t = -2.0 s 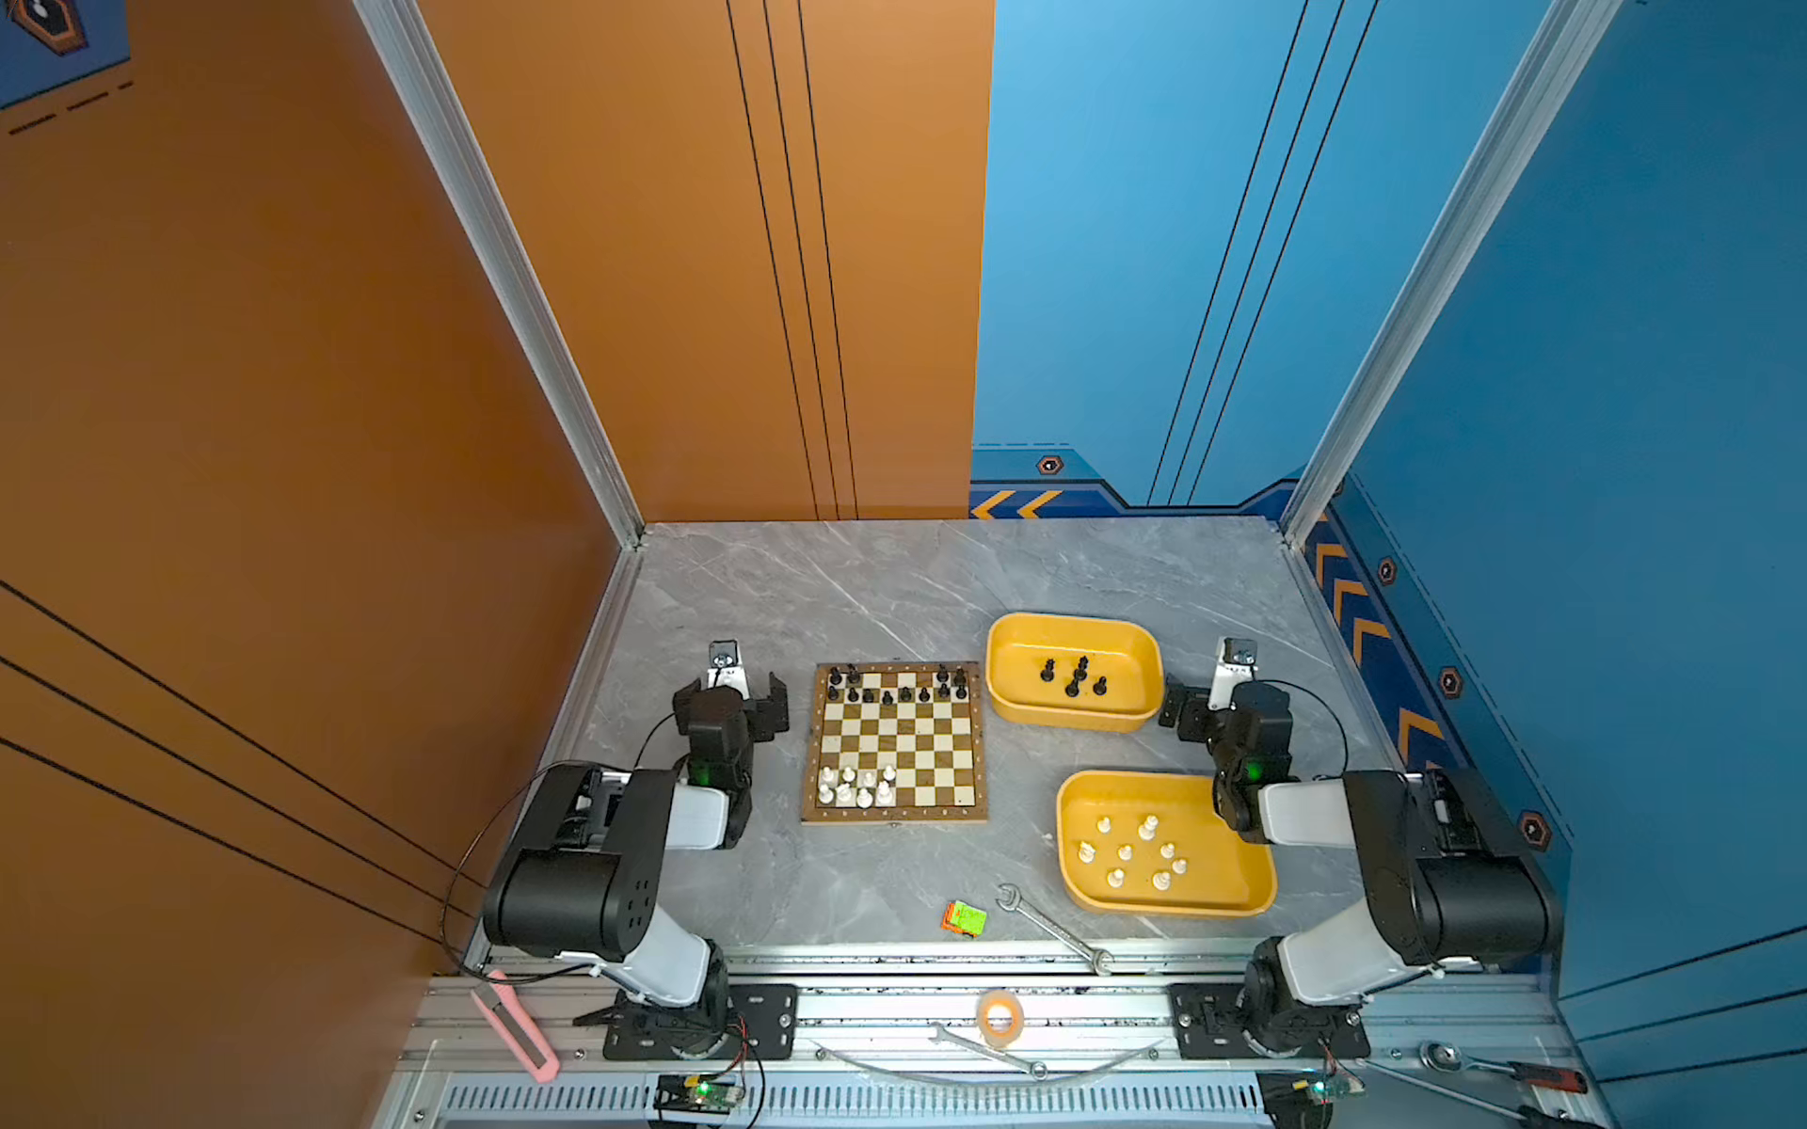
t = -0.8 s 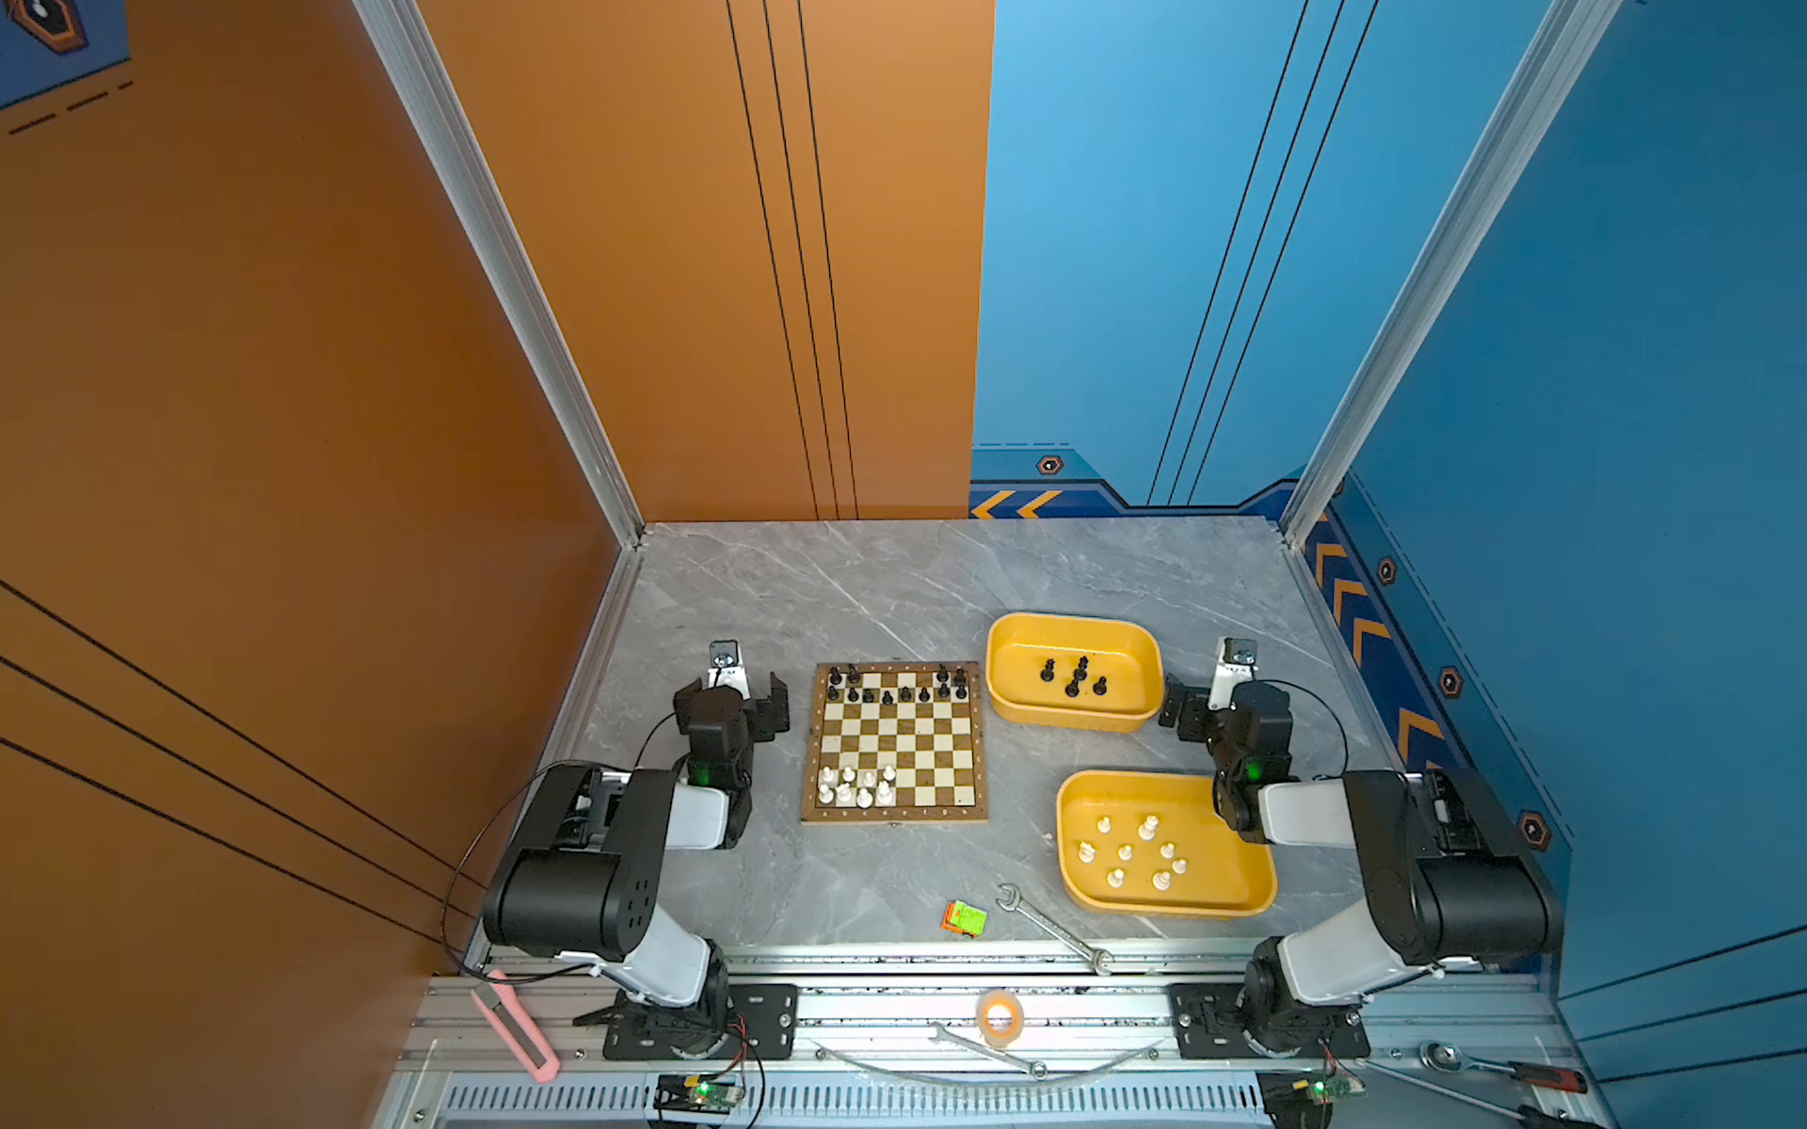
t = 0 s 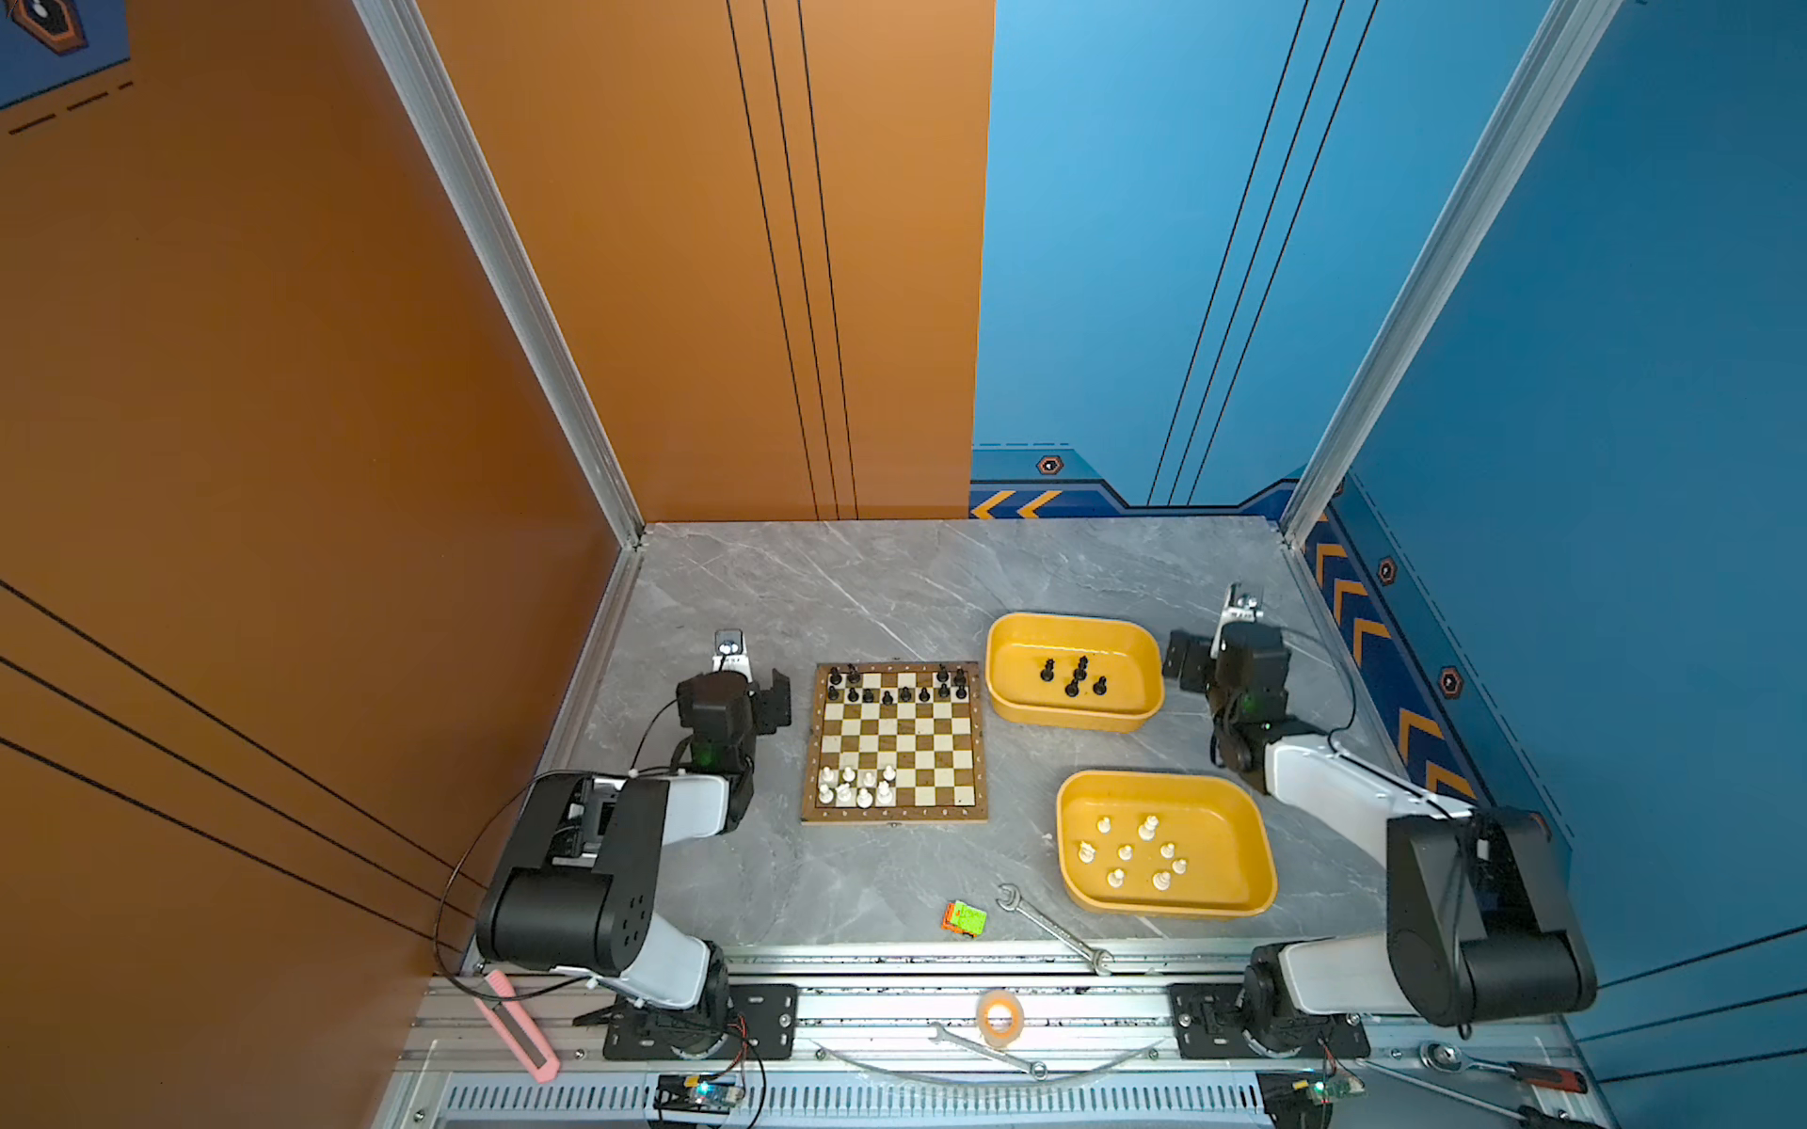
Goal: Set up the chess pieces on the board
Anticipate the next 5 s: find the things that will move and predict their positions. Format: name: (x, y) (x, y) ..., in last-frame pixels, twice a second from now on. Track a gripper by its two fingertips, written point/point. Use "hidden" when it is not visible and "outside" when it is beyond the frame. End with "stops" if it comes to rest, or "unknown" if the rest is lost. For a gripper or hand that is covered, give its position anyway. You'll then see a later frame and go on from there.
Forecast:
robot's left gripper: (707, 677)/(774, 674) (772, 569)/(843, 579) (818, 594)/(888, 610) (842, 594)/(910, 612) stops
robot's right gripper: (1182, 635)/(1254, 646) (1173, 609)/(1227, 617) (1108, 640)/(1143, 643) (1080, 660)/(1106, 663) (1078, 653)/(1099, 657) stops

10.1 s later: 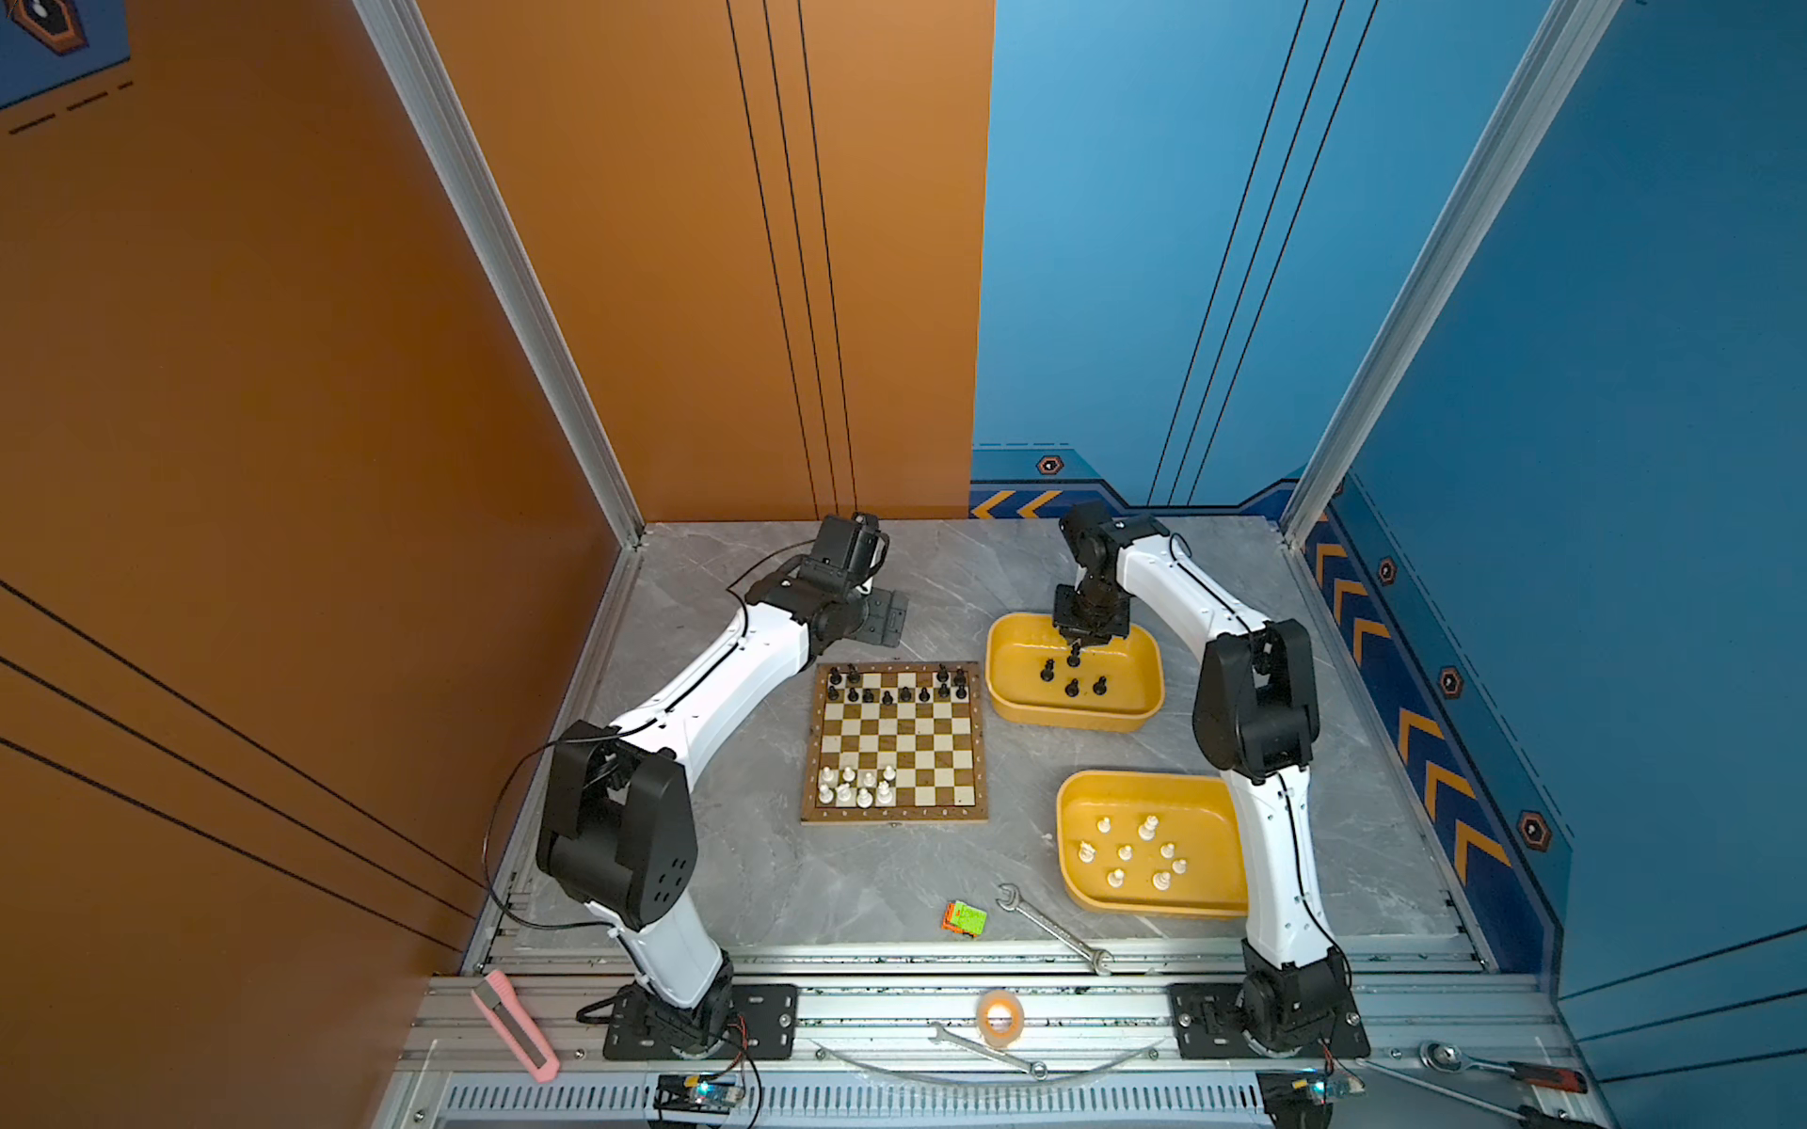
tall black chess piece: (1076, 655) (1073, 655) (1071, 646) hidden hidden hidden hidden (911, 667) stops
robot's left gripper: (828, 600)/(893, 614) (828, 600)/(892, 614) (827, 600)/(892, 614) (794, 611)/(861, 622) (763, 631)/(832, 636) stops
robot's right gripper: (1070, 641)/(1082, 643) (1071, 647)/(1081, 649) (1072, 645)/(1080, 646) (1040, 607)/(1048, 607) (974, 608)/(982, 607) (919, 625)/(927, 623) (910, 644)/(918, 641) (911, 656)/(918, 653) stops

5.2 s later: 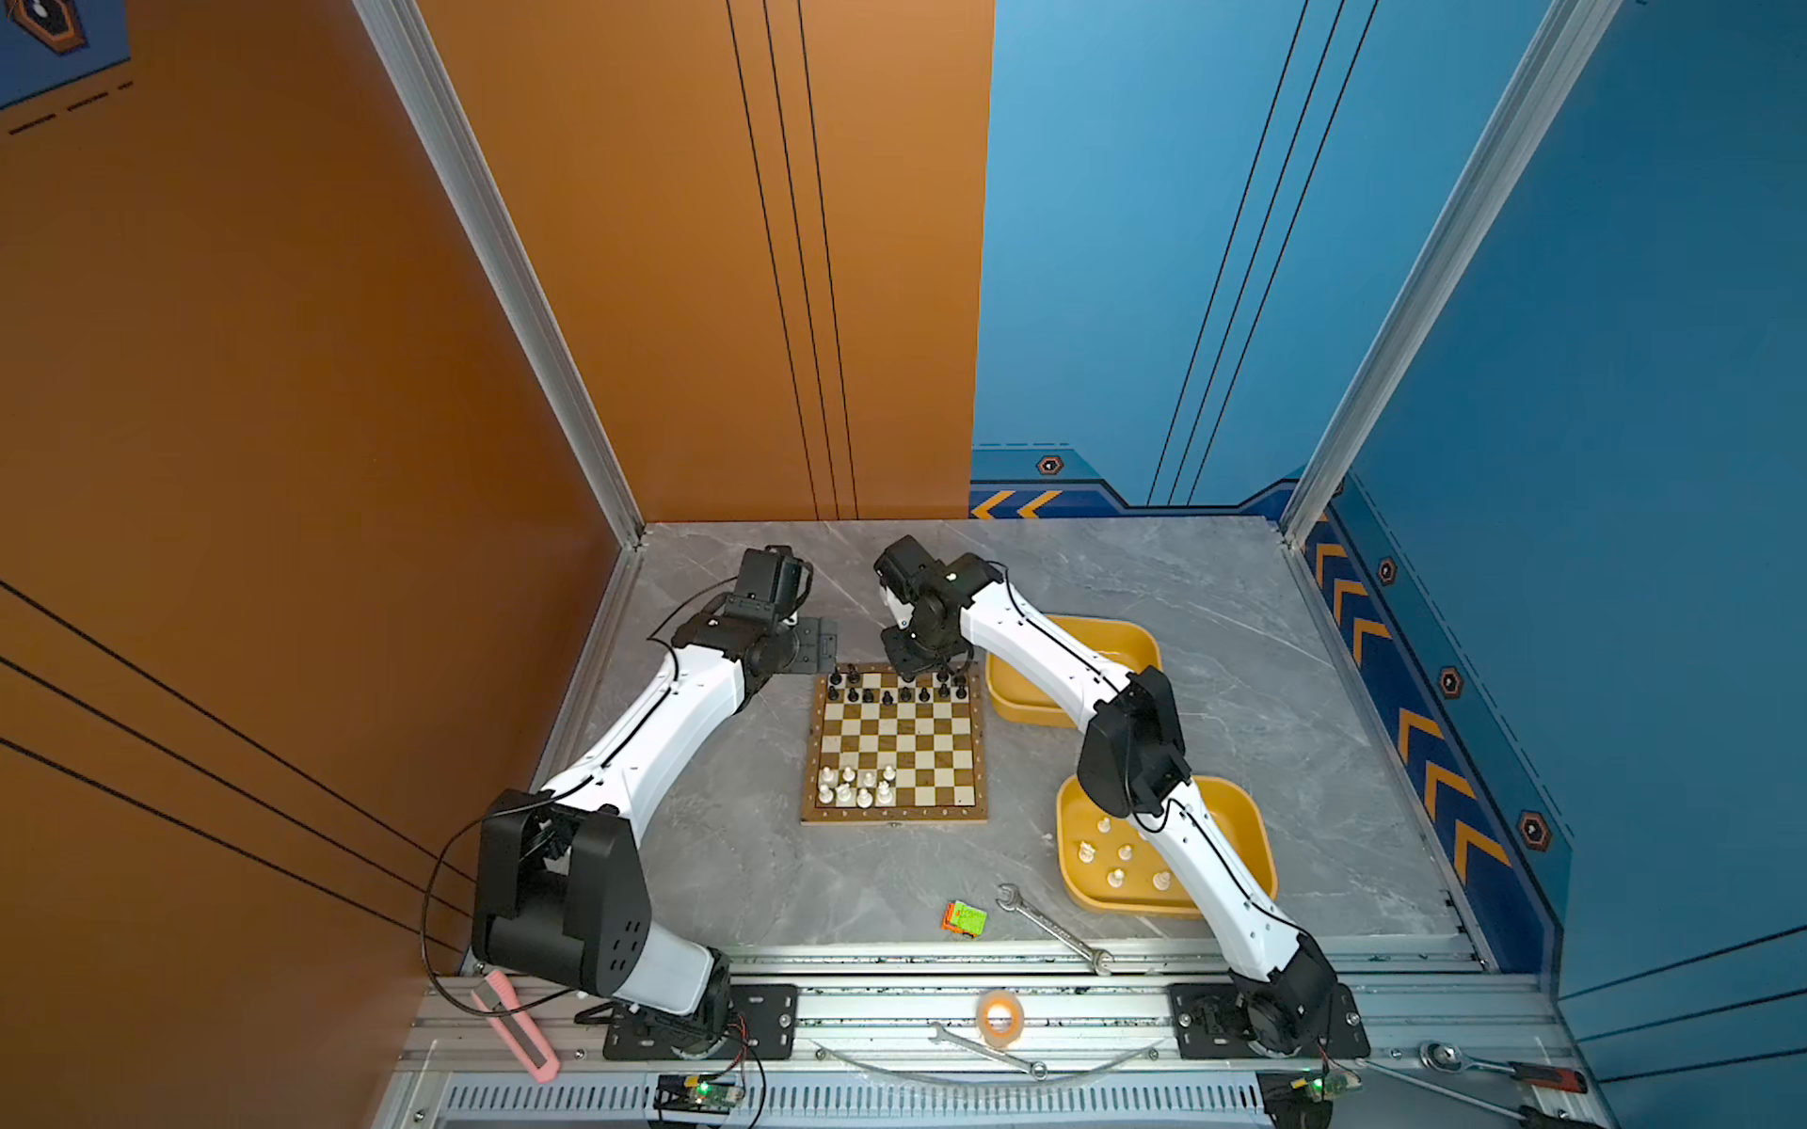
robot's left gripper: (755, 642)/(823, 643) (755, 640)/(823, 641) (756, 634)/(824, 635) (775, 603)/(843, 607) (961, 587)/(1017, 616) (1032, 625)/(1066, 640) (1034, 646)/(1062, 658) (1029, 664)/(1052, 673) (1038, 655)/(1059, 663) stops
robot's right gripper: (904, 666)/(912, 663) (899, 670)/(913, 666) (895, 664)/(923, 655) (905, 587)/(954, 578) (1096, 575)/(1172, 576) (1172, 653)/(1253, 667) (1176, 659)/(1257, 678) (1177, 663)/(1258, 683) (1180, 664)/(1261, 684) (1186, 663)/(1267, 683) (1194, 665)/(1276, 685)

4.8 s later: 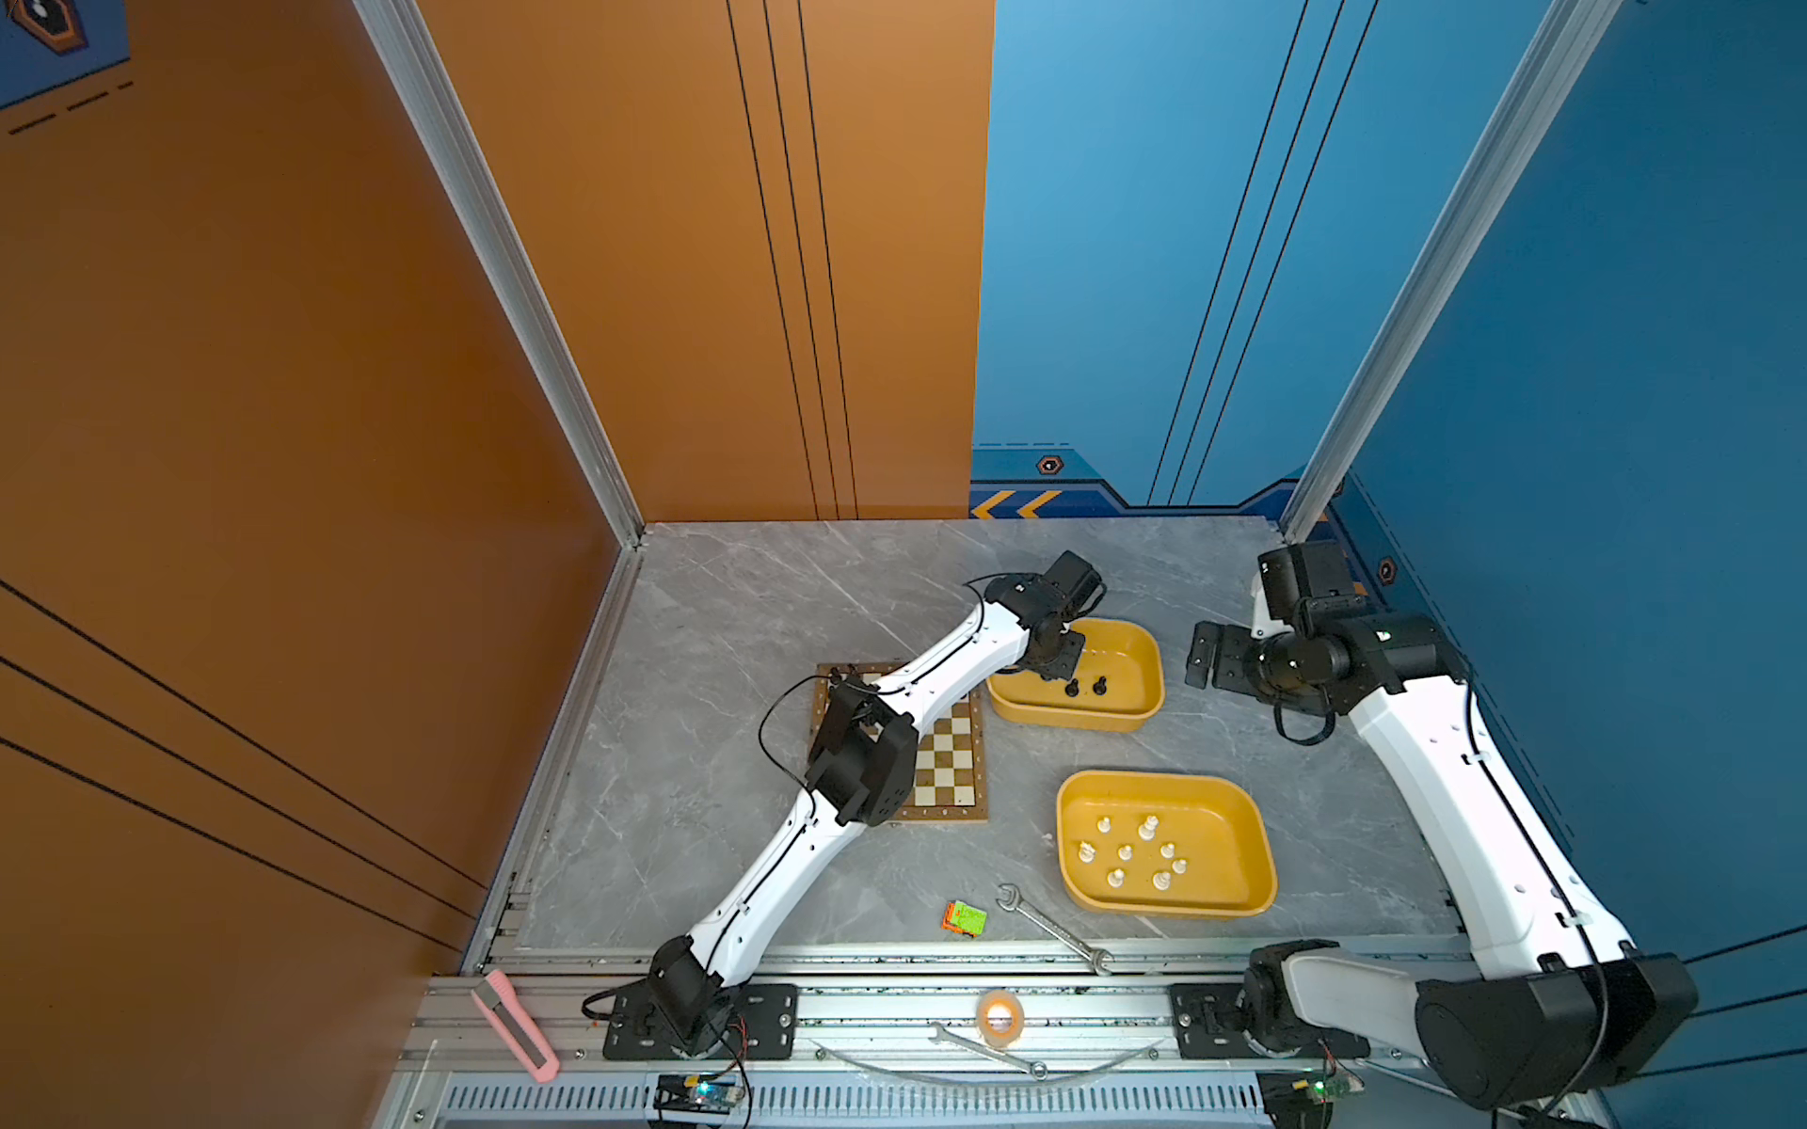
robot's left gripper: (1043, 657)/(1055, 662) (1049, 654)/(1054, 656) (1028, 601)/(1035, 603) (896, 602)/(903, 604) (869, 646)/(876, 646) (880, 645)/(887, 645) (885, 664)/(892, 664) (891, 667)/(897, 668) (890, 668)/(896, 668) (883, 668)/(901, 669) (878, 660)/(909, 661)
robot's right gripper: (1190, 663)/(1272, 683) (1195, 667)/(1278, 686) (1165, 662)/(1244, 677) (1094, 651)/(1169, 656) (1076, 635)/(1148, 640) stops

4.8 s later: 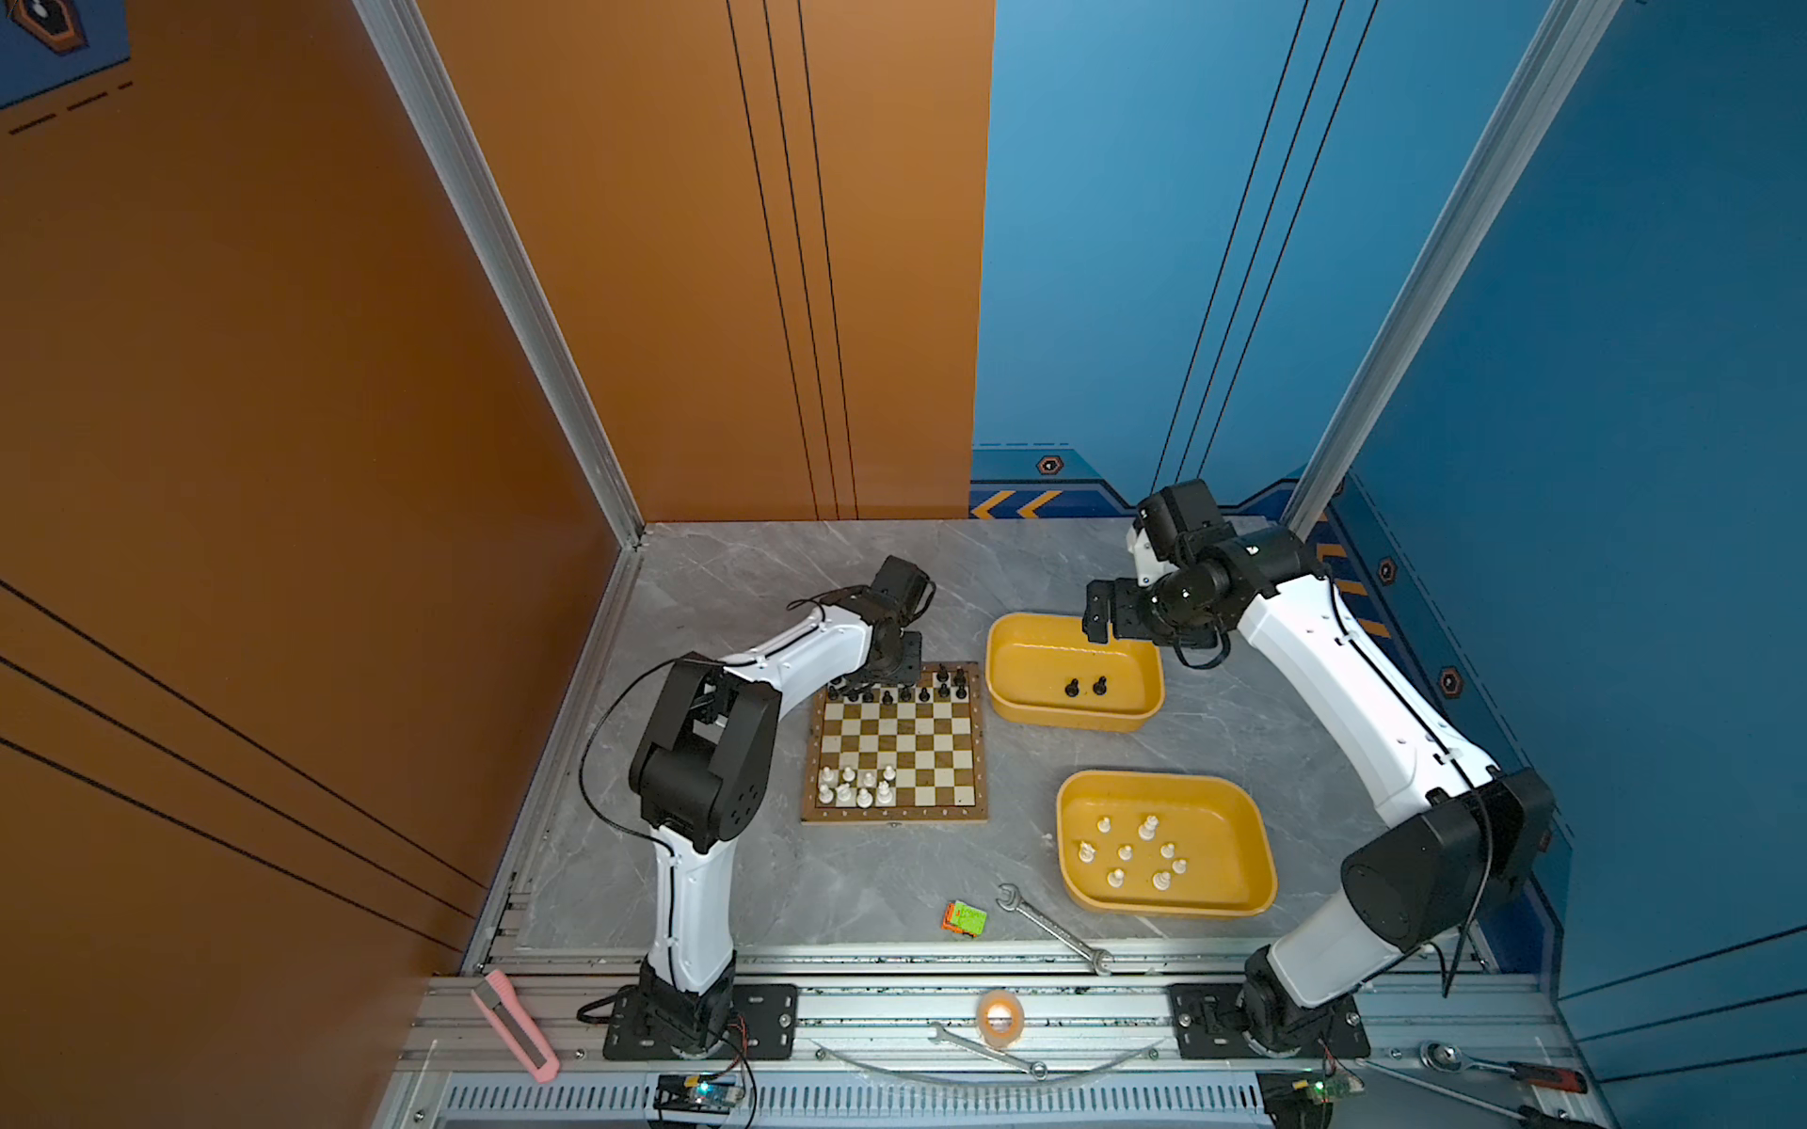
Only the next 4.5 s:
robot's left gripper: (878, 668)/(906, 669) (865, 662)/(896, 664) (874, 589)/(909, 592) (1056, 616)/(1084, 625) (1070, 670)/(1087, 678) stops
robot's right gripper: (1086, 626)/(1159, 631) (1085, 623)/(1158, 627) (1093, 618)/(1166, 623) (1150, 640)/(1227, 653) (1174, 658)/(1253, 675) (1179, 658)/(1257, 676) stops

